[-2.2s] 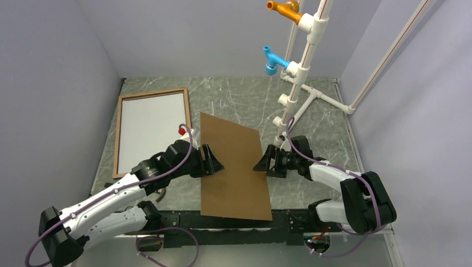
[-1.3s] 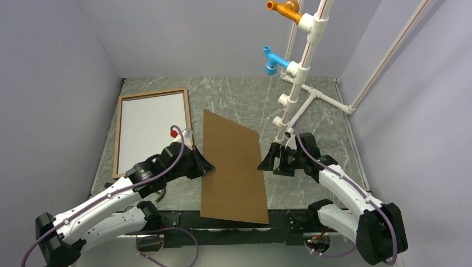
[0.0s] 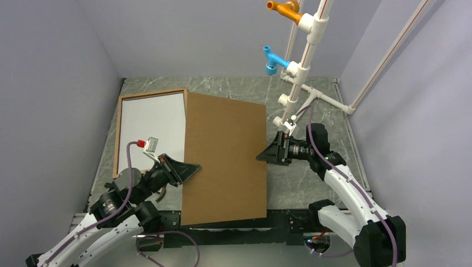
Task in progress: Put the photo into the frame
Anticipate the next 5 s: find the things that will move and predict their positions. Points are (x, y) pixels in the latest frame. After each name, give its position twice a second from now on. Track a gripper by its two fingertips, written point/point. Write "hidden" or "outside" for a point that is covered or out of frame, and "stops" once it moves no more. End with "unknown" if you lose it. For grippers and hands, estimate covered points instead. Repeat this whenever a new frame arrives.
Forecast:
brown backing board: (226, 159) (228, 156) (228, 153) (232, 157) (240, 169) (247, 183) (249, 195) (251, 198) (252, 198) (256, 195) (266, 184)
wooden picture frame with white photo: (153, 132) (153, 132) (153, 132) (153, 132) (153, 132) (153, 132) (153, 132) (153, 132) (153, 132) (160, 131) (183, 130)
robot's left gripper: (200, 165)/(200, 165) (202, 164)/(202, 164) (197, 159)/(197, 159) (193, 164)/(201, 161) (184, 167)/(202, 161) (188, 168)/(207, 164) (190, 158)/(203, 156) (193, 154)/(204, 153) (188, 155)/(200, 153) (197, 156)/(199, 156) (221, 157)/(224, 157)
robot's right gripper: (257, 157)/(265, 160) (258, 154)/(261, 157) (260, 153)/(260, 153) (261, 153)/(261, 153) (264, 163)/(264, 163) (267, 173)/(267, 173) (269, 187)/(270, 187) (272, 189)/(272, 189) (272, 189)/(272, 189) (274, 188)/(274, 188) (286, 177)/(286, 177)

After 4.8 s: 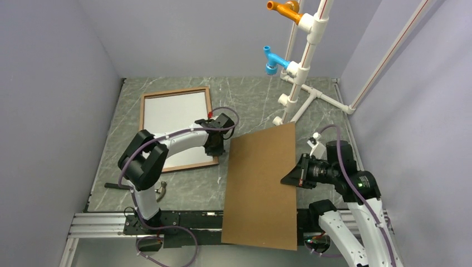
brown backing board: (261, 187) (278, 179) (278, 176) (275, 174) (273, 172) (269, 171) (262, 187) (260, 189) (259, 184) (258, 173) (253, 170)
wooden picture frame with white photo: (177, 130) (197, 129) (201, 129) (201, 129) (201, 129) (202, 127) (213, 129) (225, 149) (228, 159) stops
robot's left gripper: (215, 155)/(217, 155) (233, 159)/(236, 159) (221, 156)/(238, 152) (173, 156)/(188, 148) (157, 166)/(170, 160) (166, 160)/(168, 159) (184, 166)/(187, 165) (189, 188)/(191, 187) (180, 199)/(196, 198) (187, 181)/(208, 178) (202, 166)/(222, 162)
robot's right gripper: (282, 181)/(282, 181) (298, 176)/(298, 176) (296, 174)/(297, 174) (292, 168)/(293, 168) (291, 167)/(291, 167) (288, 167)/(288, 167) (282, 176)/(282, 176) (281, 176)/(281, 176) (279, 176)/(279, 177) (277, 161)/(277, 161) (270, 150)/(270, 151)

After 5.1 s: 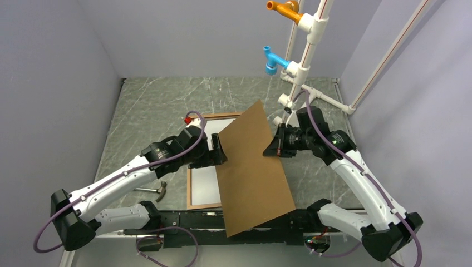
brown backing board: (251, 170) (248, 151) (242, 151) (237, 151) (227, 152) (217, 154) (208, 156) (205, 157) (210, 152) (217, 149) (220, 148)
robot's left gripper: (206, 162)/(226, 158) (220, 157)/(234, 154) (224, 163)/(233, 161) (216, 160)/(233, 156) (208, 143)/(221, 138) (208, 141)/(222, 136) (199, 149)/(204, 147) (193, 153)/(193, 153) stops
robot's right gripper: (264, 153)/(264, 153) (258, 138)/(258, 138) (246, 133)/(254, 133) (232, 135)/(243, 135) (219, 147)/(229, 145) (215, 151)/(223, 148) (224, 150)/(237, 148) (235, 161)/(251, 160) (251, 163)/(262, 167) (250, 153)/(253, 156) (252, 150)/(251, 150)

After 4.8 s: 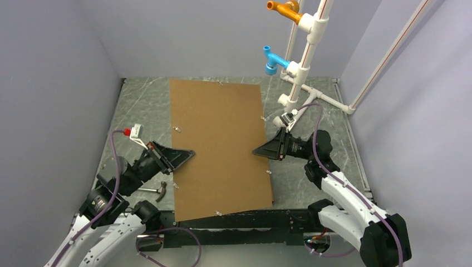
brown backing board: (220, 148) (221, 148) (223, 153) (226, 156) (227, 157) (228, 157) (228, 155) (228, 154) (229, 153) (229, 159) (230, 157)
robot's left gripper: (194, 150)/(194, 150) (190, 153)/(195, 151) (179, 161)/(194, 151) (169, 155)/(190, 147) (171, 144)/(190, 138) (161, 152)/(182, 144) (162, 162)/(180, 155) (163, 146)/(182, 141) (163, 140)/(183, 136) (157, 135)/(177, 129) (162, 157)/(181, 152)

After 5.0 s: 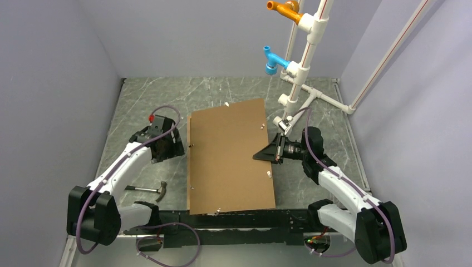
brown backing board: (230, 157) (232, 158) (232, 159) (239, 156) (239, 156) (235, 158) (226, 160) (220, 159) (218, 156) (221, 151) (221, 150)
white pipe stand with orange and blue taps: (304, 74) (299, 71) (294, 70) stops
robot's left gripper: (163, 159)/(181, 154) (170, 165)/(185, 159) (176, 166)/(189, 161) (188, 163)/(191, 162) (182, 164)/(184, 164) (180, 160)/(182, 159) (174, 164)/(186, 163) (162, 164)/(181, 159) (161, 167)/(180, 161) (162, 168)/(180, 161) (164, 170)/(181, 164)
robot's right gripper: (253, 156)/(253, 156) (252, 154)/(253, 154) (252, 155)/(253, 155) (259, 153)/(259, 153) (257, 153)/(257, 154) (254, 155)/(255, 155) (245, 159)/(245, 159) (238, 155)/(238, 155) (231, 148)/(231, 148) (234, 141)/(235, 141) (236, 140)/(236, 140)

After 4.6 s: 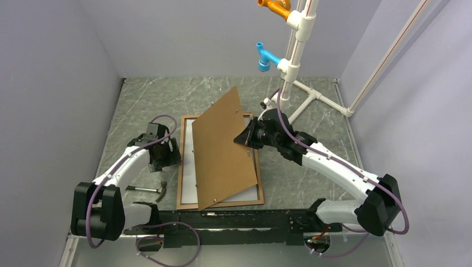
brown backing board: (221, 150) (221, 150) (218, 148) (217, 149) (216, 151) (215, 153) stops
robot's left gripper: (163, 169)/(180, 163) (165, 170)/(181, 165) (168, 170)/(183, 164) (168, 169)/(183, 164) (170, 168)/(186, 162) (177, 166)/(192, 160) (176, 165)/(190, 159) (175, 165)/(190, 159) (173, 163)/(187, 156) (173, 155)/(187, 147) (176, 149)/(189, 141)
robot's right gripper: (235, 139)/(235, 140) (235, 140)/(235, 140) (232, 138)/(232, 138) (232, 143)/(233, 143) (233, 146)/(233, 146) (234, 149)/(234, 149) stops

